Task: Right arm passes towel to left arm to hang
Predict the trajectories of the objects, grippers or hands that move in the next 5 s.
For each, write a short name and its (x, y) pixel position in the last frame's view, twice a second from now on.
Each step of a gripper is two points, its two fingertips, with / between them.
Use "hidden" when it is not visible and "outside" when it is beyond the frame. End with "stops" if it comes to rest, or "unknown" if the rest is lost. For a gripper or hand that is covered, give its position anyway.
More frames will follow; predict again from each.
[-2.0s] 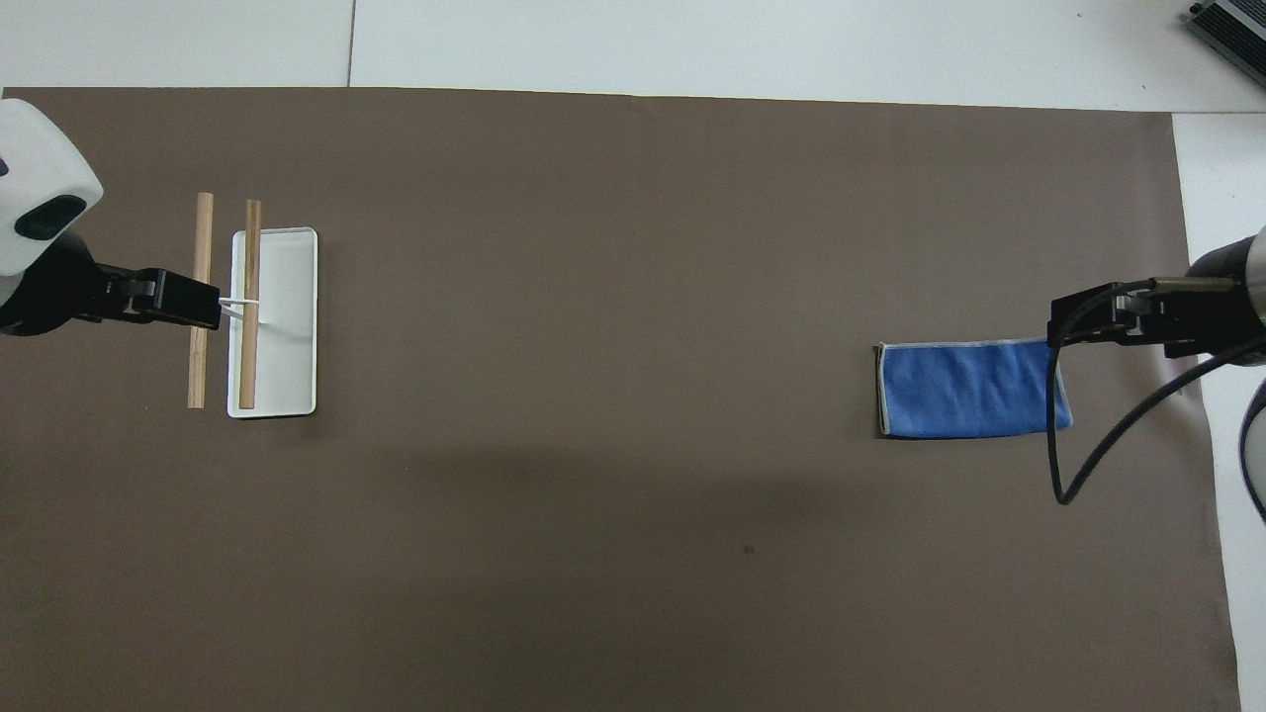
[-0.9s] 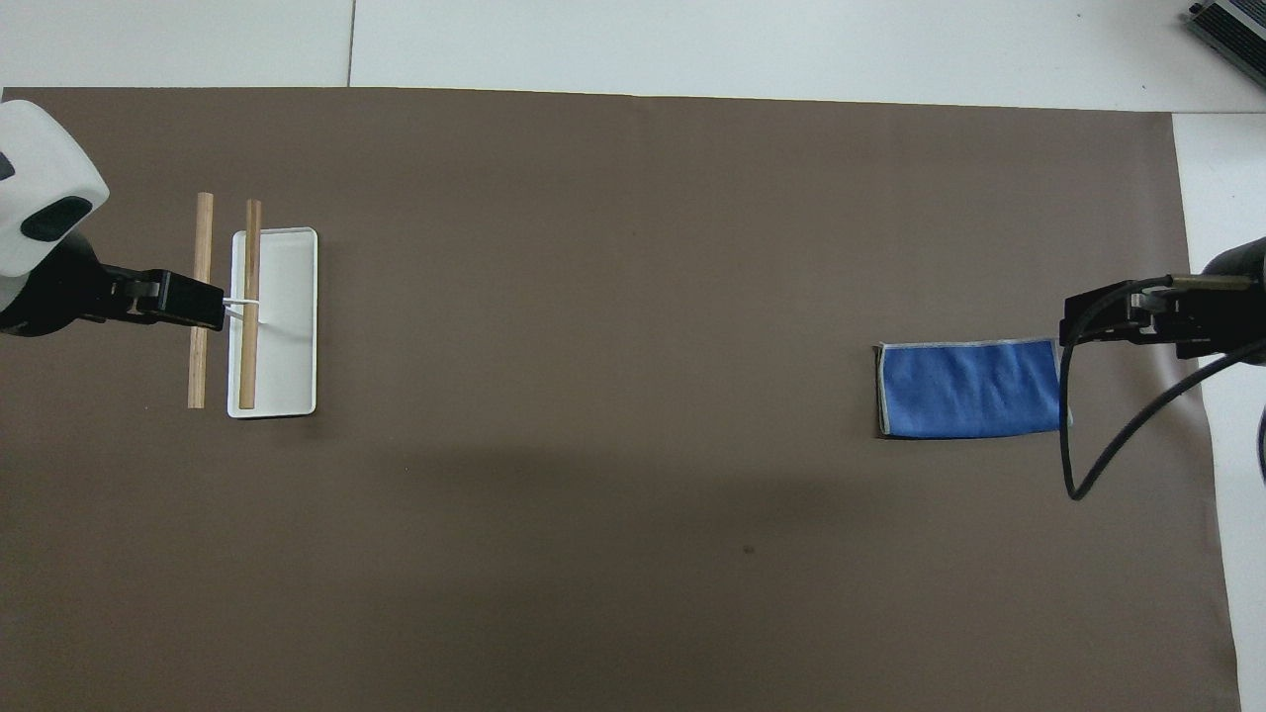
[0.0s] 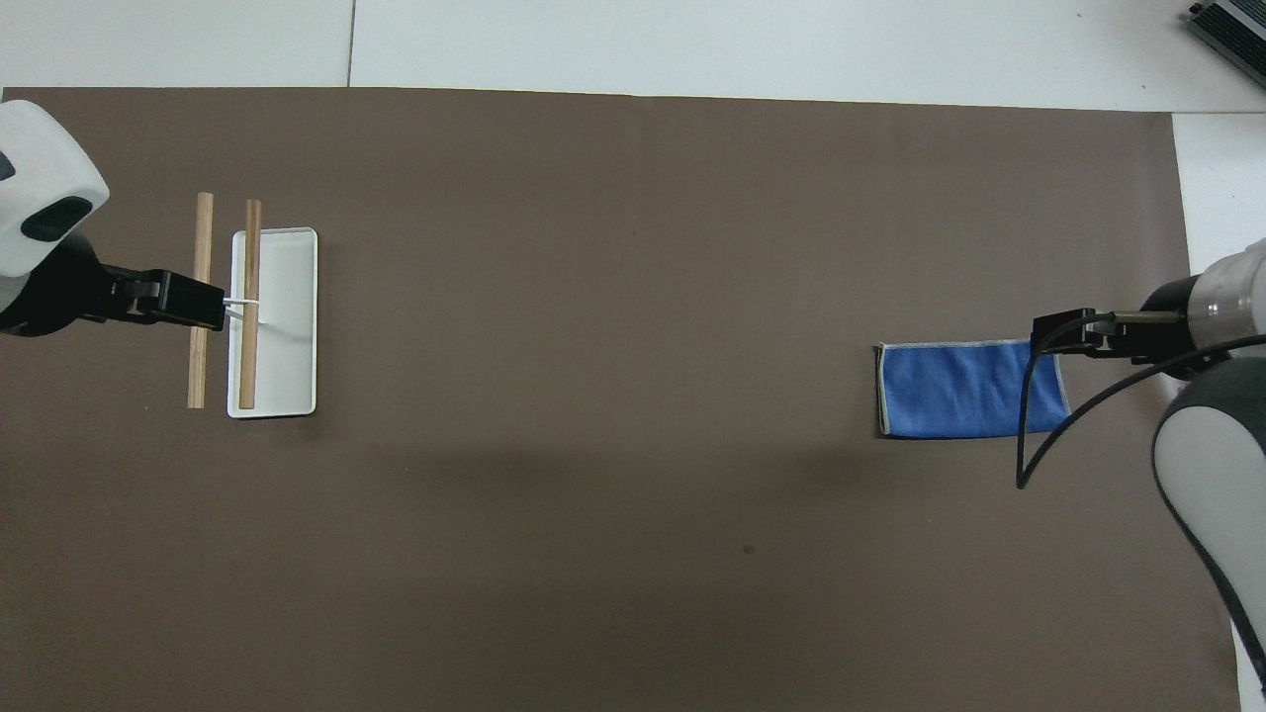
blue towel: (973, 390) (973, 390) (973, 390) (973, 390) (970, 390) (964, 372) (954, 362) (907, 362) (800, 366) (778, 362) (746, 346)
robot's left gripper: (213, 316)/(102, 309) (214, 317)/(103, 309) (214, 317)/(103, 309) (215, 317)/(103, 309) (215, 317)/(103, 309) (215, 317)/(104, 309) (215, 317)/(104, 310) (241, 318)/(130, 314) (286, 314)/(178, 331) (321, 341)/(219, 374) (410, 344)/(336, 400)
robot's right gripper: (1135, 354)/(1041, 345) (1058, 358)/(978, 353) (1020, 360)/(951, 359) (999, 375)/(933, 376) (982, 379)/(942, 380) (968, 362)/(964, 362) (973, 354)/(970, 354) (890, 354)/(886, 354) (825, 358)/(821, 358) (778, 342)/(775, 341) (775, 326)/(772, 325)

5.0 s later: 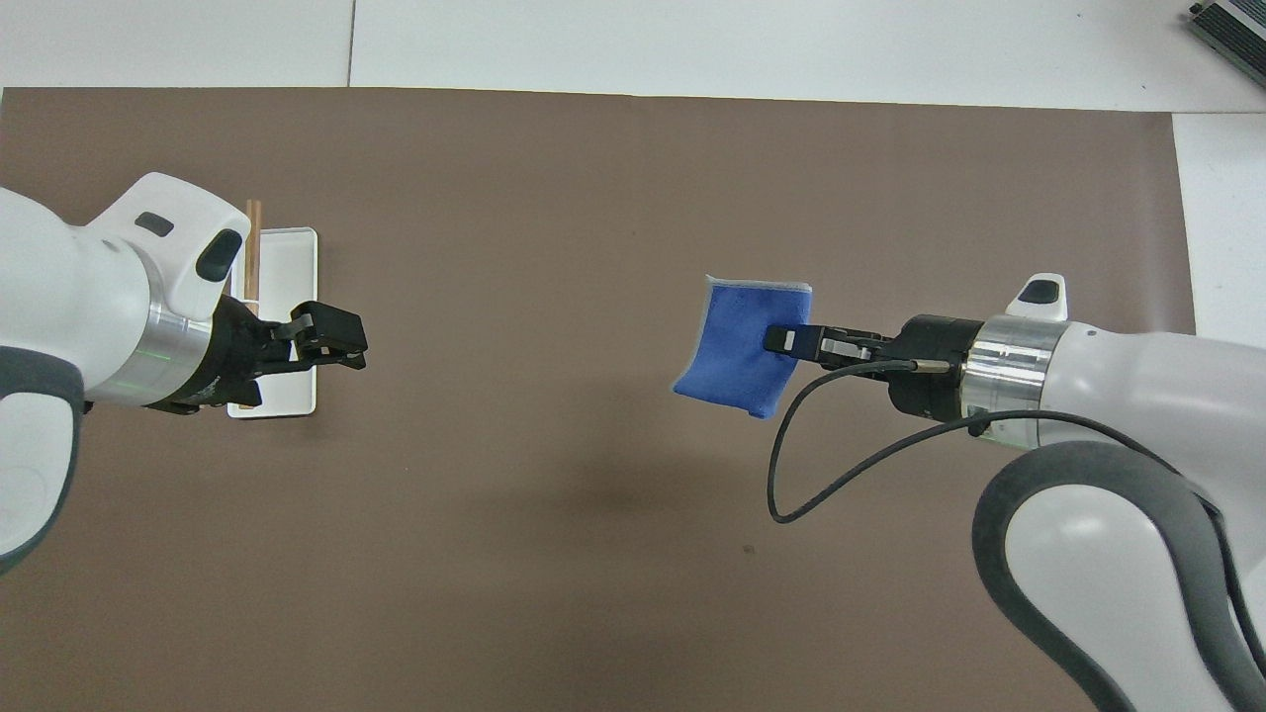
blue towel: (746, 346) (741, 332) (728, 334) (718, 340) (716, 338) (718, 338) (718, 338) (720, 338) (724, 338) (724, 338) (707, 375)
robot's left gripper: (409, 345)/(333, 400) (471, 319)/(430, 398) (596, 340)/(575, 428) (659, 398)/(643, 485) (676, 394)/(672, 481) (672, 355)/(676, 438) (679, 339)/(687, 421) (683, 347)/(688, 397) (685, 364)/(685, 374) (681, 365)/(681, 367) (668, 354)/(668, 356)
robot's right gripper: (775, 326)/(773, 325) (770, 323)/(767, 322) (754, 331)/(751, 330) (745, 334)/(743, 333) (746, 332)/(743, 331) (746, 332)/(743, 331) (746, 332)/(743, 331) (746, 331)/(743, 330) (746, 331)/(744, 330) (747, 331)/(745, 330) (814, 323)/(779, 313)

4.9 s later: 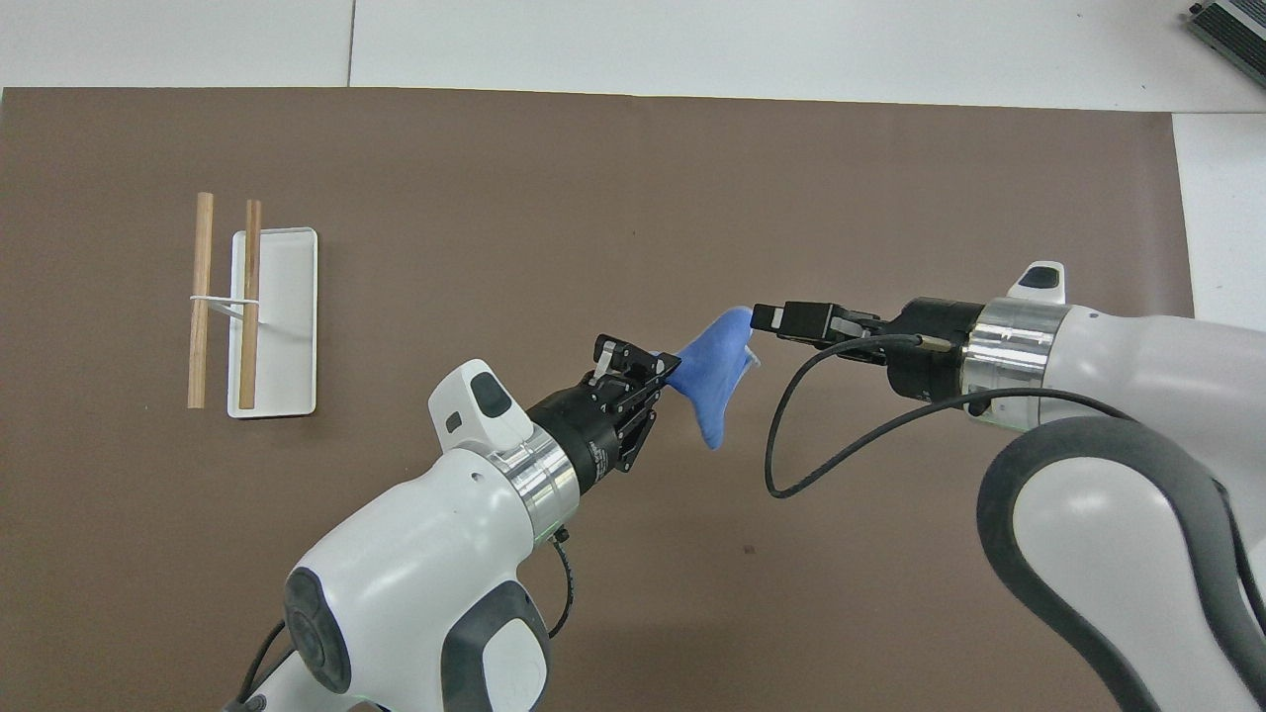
blue towel: (714, 368) (672, 406) (603, 332) (390, 294) (308, 281) (241, 267) (234, 265) (228, 263) (224, 267) (227, 273) (235, 285)
robot's left gripper: (671, 357)/(671, 359) (626, 326)/(626, 328) (488, 271)/(488, 272) (338, 242)/(338, 244) (218, 234)/(218, 235) (145, 209)/(146, 210) (124, 213)/(125, 215) (105, 234)/(105, 235) (116, 263)/(116, 265) (130, 306)/(130, 307) (145, 322)/(145, 324)
robot's right gripper: (792, 326)/(765, 316) (908, 328)/(841, 320) (1049, 354)/(951, 345) (1140, 334)/(1029, 319) (1168, 326)/(1059, 307) (1167, 333)/(1058, 317) stops

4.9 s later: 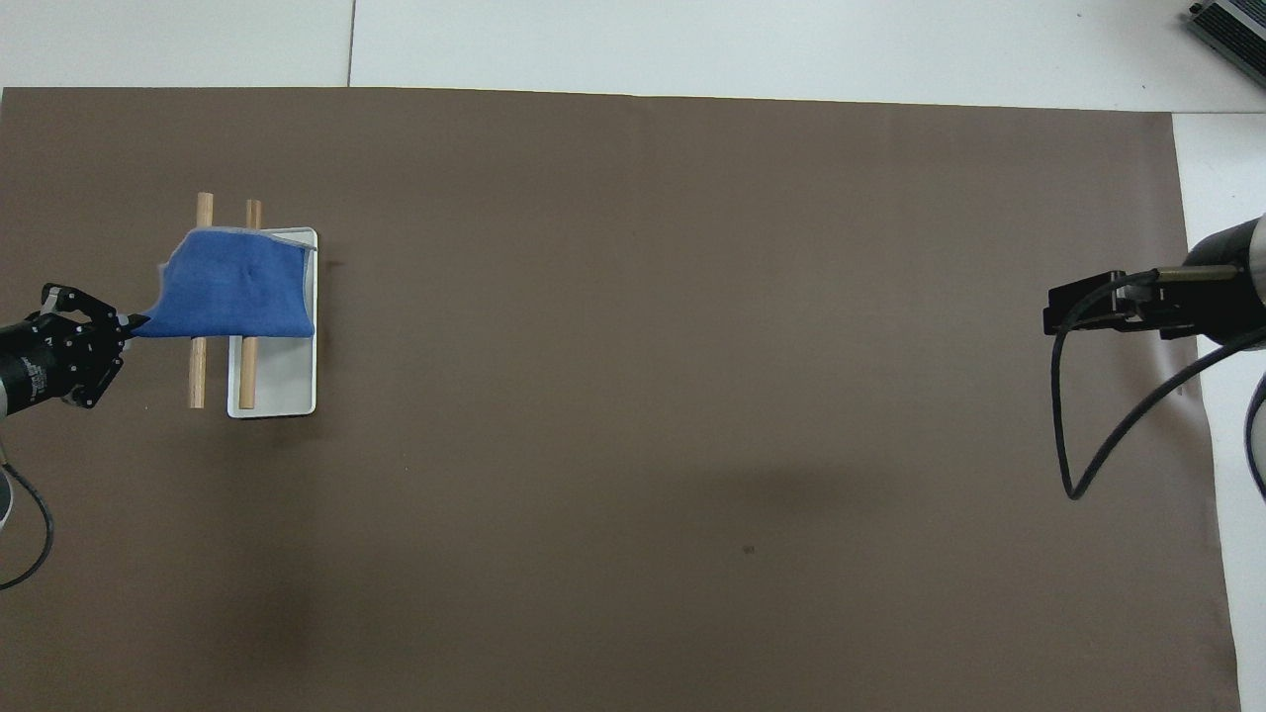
robot's left gripper: (142, 322)/(142, 324) (167, 327)/(167, 328) (168, 334)/(168, 335) (169, 337)/(169, 339) (167, 323)/(168, 354) (155, 328)/(153, 357) (159, 346)/(146, 372) (116, 332)/(90, 354) (107, 302)/(71, 318) (166, 298)/(126, 308) (236, 319)/(193, 323)

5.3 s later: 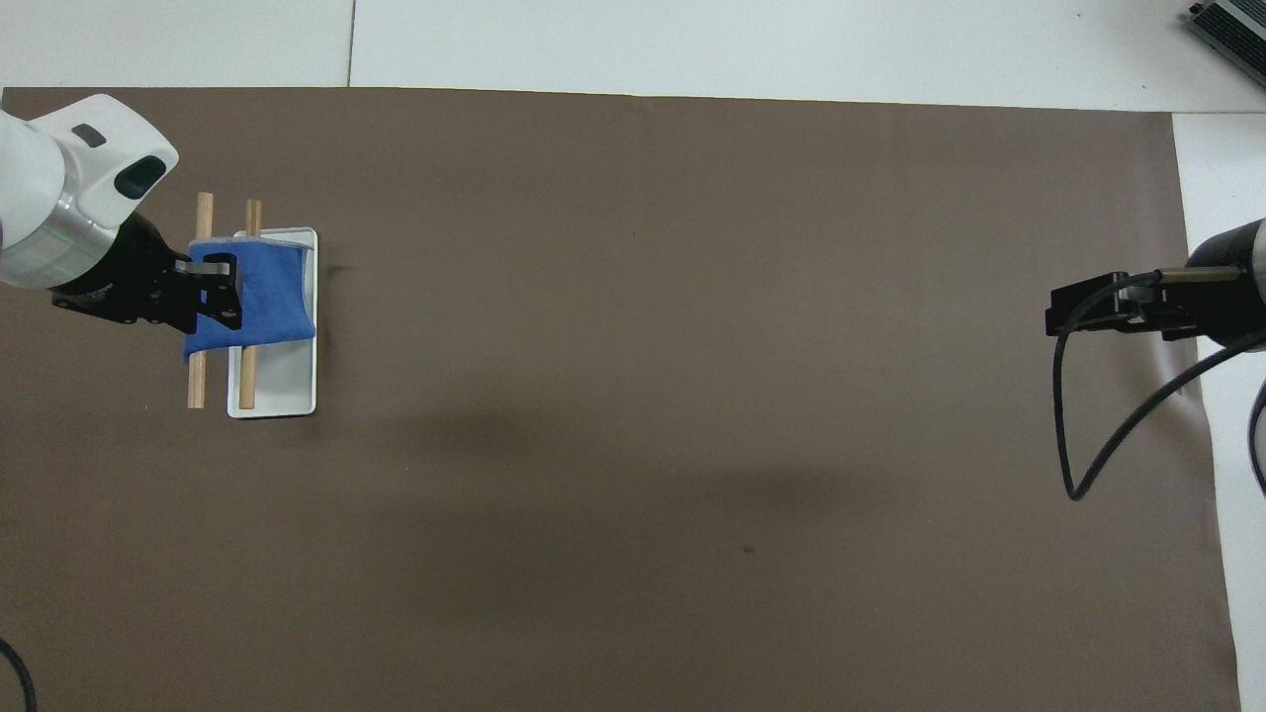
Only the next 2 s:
robot's left gripper: (255, 329)/(210, 330) (224, 331)/(177, 333) (214, 328)/(167, 330) (209, 287)/(102, 296) (214, 252)/(102, 263)

